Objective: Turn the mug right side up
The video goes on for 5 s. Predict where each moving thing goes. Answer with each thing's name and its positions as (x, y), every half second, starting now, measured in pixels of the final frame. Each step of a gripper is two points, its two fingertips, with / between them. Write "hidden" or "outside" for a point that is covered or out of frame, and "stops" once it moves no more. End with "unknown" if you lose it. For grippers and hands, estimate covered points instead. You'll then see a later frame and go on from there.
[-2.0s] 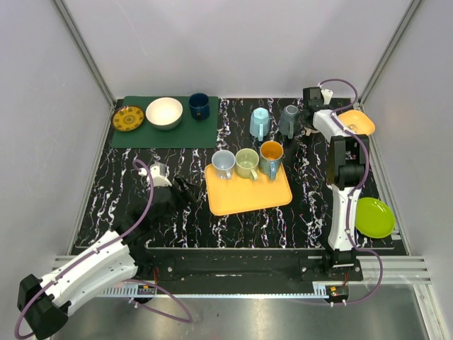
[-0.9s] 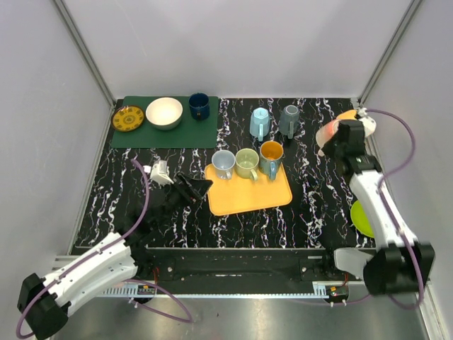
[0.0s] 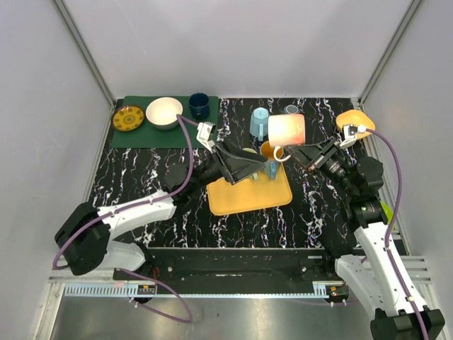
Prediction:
pink mug: (286, 132) (281, 135) (281, 135) (283, 136) (285, 139) (246, 148) (218, 189) (216, 193) (219, 191) hidden hidden
robot's left gripper: (266, 157)/(263, 162) (276, 160)/(276, 162) (283, 157)/(283, 158) (284, 159)/(284, 158) (284, 162)/(284, 162) (248, 169)/(249, 170) (212, 209)/(214, 210) (207, 213)/(209, 214) (217, 207)/(220, 207) (218, 211)/(220, 211) (208, 207)/(224, 211)
robot's right gripper: (287, 147)/(287, 148) (282, 152)/(282, 152) (282, 151)/(282, 152) (283, 155)/(284, 155) (284, 159)/(284, 159) (283, 162)/(291, 161) (292, 159)/(305, 163) (292, 161)/(306, 166) stops

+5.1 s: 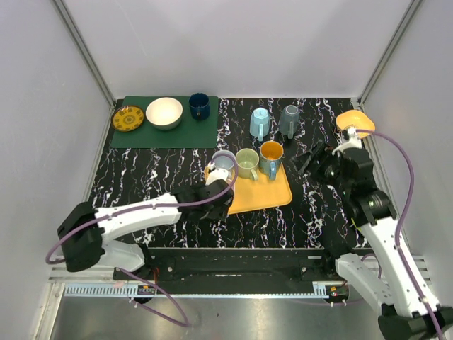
dark grey faceted mug: (289, 120) (289, 120) (289, 120) (288, 118) (291, 117) (300, 128) (331, 98) (305, 121) (292, 134) (291, 137) (294, 139)
robot's left gripper: (207, 206)/(224, 211) (194, 191)/(212, 194) (190, 191)/(208, 194) (191, 191)/(210, 195) (193, 192)/(212, 196) (194, 191)/(213, 194) (210, 176)/(230, 180) (253, 163)/(260, 171) (276, 156)/(279, 161) (284, 154)/(284, 156) (286, 159)/(285, 160)
robot's right gripper: (292, 158)/(308, 166) (289, 119)/(307, 123) (294, 120)/(308, 121) (288, 120)/(302, 121) (290, 120)/(292, 121) (299, 131)/(302, 132) (321, 112)/(323, 114) (291, 142)/(292, 143) (287, 153)/(287, 153) (286, 155)/(286, 155) (287, 159)/(288, 158)

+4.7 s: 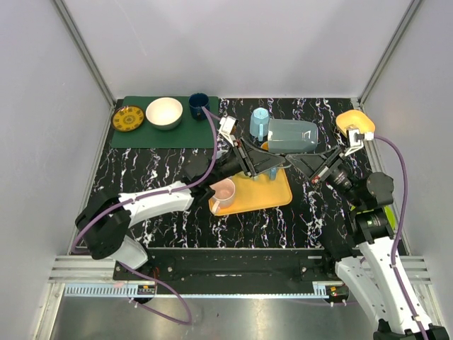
dark grey faceted mug: (292, 137) (295, 140) (280, 155) (258, 174) (245, 186) hidden hidden hidden hidden (251, 190) (251, 190)
robot's left gripper: (285, 156)/(284, 157) (287, 160)/(286, 161) (278, 163)/(278, 163) (244, 176)/(246, 178) (233, 204)/(235, 206) (246, 202)/(249, 203) (245, 204)/(247, 205) (240, 199)/(249, 205) (237, 190)/(255, 202) (205, 177)/(226, 186) (199, 180)/(220, 188)
robot's right gripper: (286, 156)/(287, 156) (288, 160)/(289, 159) (285, 166)/(291, 165) (314, 159)/(330, 162) (319, 159)/(337, 164) (314, 164)/(331, 169) (312, 165)/(329, 170) (309, 165)/(327, 170) (304, 149)/(322, 156) (273, 111)/(292, 115) (255, 113)/(272, 112)

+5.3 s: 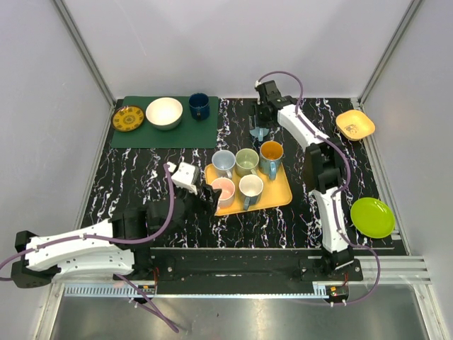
light blue faceted mug: (260, 123) (259, 123) (262, 121) (274, 107) (300, 92) (303, 108) (293, 132) (292, 138) (295, 139) (298, 138) (299, 138)
robot's left gripper: (199, 182)/(220, 189) (197, 181)/(218, 189) (197, 181)/(218, 188) (195, 180)/(217, 187) (195, 164)/(218, 168) (242, 152)/(248, 156) (268, 150)/(262, 155) (282, 159)/(276, 162) (288, 157)/(285, 157) (291, 158)/(289, 157) (291, 157)/(290, 157)
robot's right gripper: (252, 127)/(268, 125) (257, 125)/(267, 125) (263, 125)/(263, 125) (273, 120)/(274, 119) (319, 93)/(320, 94) (302, 125)/(302, 125) (292, 150)/(292, 150) (290, 156)/(290, 157) stops

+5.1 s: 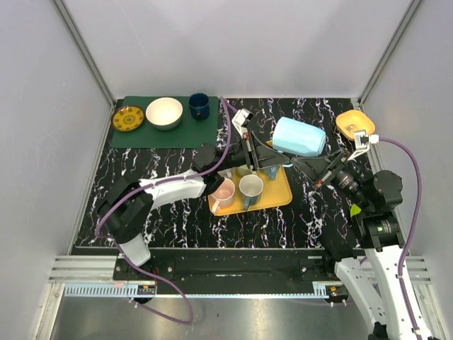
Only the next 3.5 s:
light blue faceted mug: (299, 138) (278, 148) (274, 173) (282, 184) stops
robot's left gripper: (291, 158)/(290, 158) (268, 159)/(269, 160) (261, 196)/(264, 197) (275, 196)/(277, 198) (268, 196)/(270, 198) (265, 195)/(274, 201) (269, 190)/(285, 202) (226, 176)/(256, 183)
robot's right gripper: (292, 160)/(292, 160) (295, 175)/(308, 172) (339, 162)/(360, 169) (336, 164)/(357, 173) (334, 167)/(355, 175) (332, 169)/(352, 177) (332, 168)/(352, 177) (326, 163)/(346, 172)

